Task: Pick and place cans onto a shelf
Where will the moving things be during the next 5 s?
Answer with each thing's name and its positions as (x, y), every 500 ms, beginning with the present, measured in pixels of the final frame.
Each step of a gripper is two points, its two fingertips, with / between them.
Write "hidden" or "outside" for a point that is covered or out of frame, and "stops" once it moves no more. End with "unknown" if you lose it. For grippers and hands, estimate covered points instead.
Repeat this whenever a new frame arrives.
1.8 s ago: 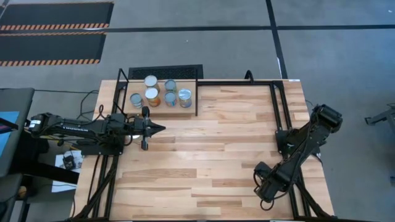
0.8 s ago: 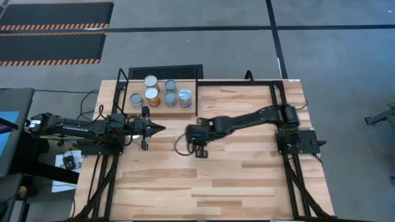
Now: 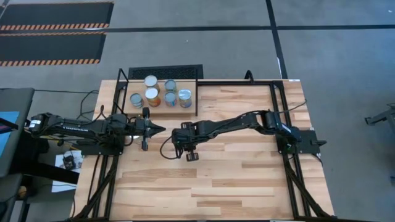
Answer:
short can with silver lid: hidden (184, 143) (184, 143) (184, 143) (184, 143) (176, 127) hidden hidden hidden hidden hidden
robot's left gripper: (166, 129)/(166, 129) (166, 131)/(166, 131) (175, 138)/(175, 138) (182, 145)/(182, 147) (183, 145)/(182, 149) (177, 134)/(177, 135) (142, 90)/(143, 90) (136, 79)/(137, 79) (138, 83)/(138, 83) stops
robot's right gripper: (184, 146)/(184, 143) (188, 151)/(187, 150) (199, 135)/(199, 135) (212, 123)/(212, 122) stops

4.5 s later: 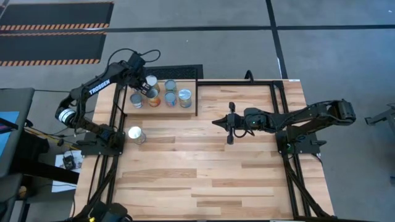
robot's left gripper: (139, 85)/(140, 85) (140, 85)/(140, 85) (140, 84)/(140, 85) (139, 86)/(139, 86) (140, 86)/(140, 86) (140, 88)/(140, 89) (139, 88)/(140, 89) (136, 82)/(138, 84) (145, 105)/(145, 106) (146, 128)/(146, 128) (134, 132)/(135, 134)

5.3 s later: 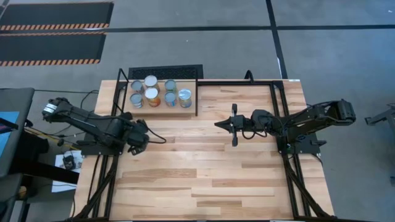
tall can with pale label: hidden hidden hidden (166, 126) (175, 100) (182, 79) (186, 81) stops
robot's left gripper: (137, 131)/(139, 136) (135, 132)/(138, 138) (137, 133)/(137, 135) (160, 128)/(160, 128) (178, 87)/(178, 87) (181, 80)/(181, 80) (185, 78)/(185, 78) (185, 82)/(185, 82) (185, 82)/(185, 82) (187, 83)/(187, 83) (183, 79)/(183, 81)

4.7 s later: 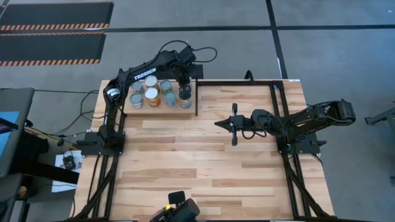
robot's left gripper: (188, 82)/(188, 83) (178, 76)/(178, 77) (169, 81)/(169, 81) (168, 85)/(168, 85) (171, 85)/(171, 85) (177, 80)/(177, 80) (173, 100)/(173, 100) (161, 116)/(161, 116) (154, 123)/(154, 123) stops
robot's right gripper: (215, 124)/(215, 123) (215, 124)/(215, 123) (215, 124)/(215, 124) (215, 124)/(215, 123) (215, 124)/(215, 123) (215, 124)/(215, 123) (216, 123)/(216, 123) (222, 121)/(222, 121) (233, 119)/(233, 119) (244, 119)/(244, 118) (247, 117)/(247, 117)

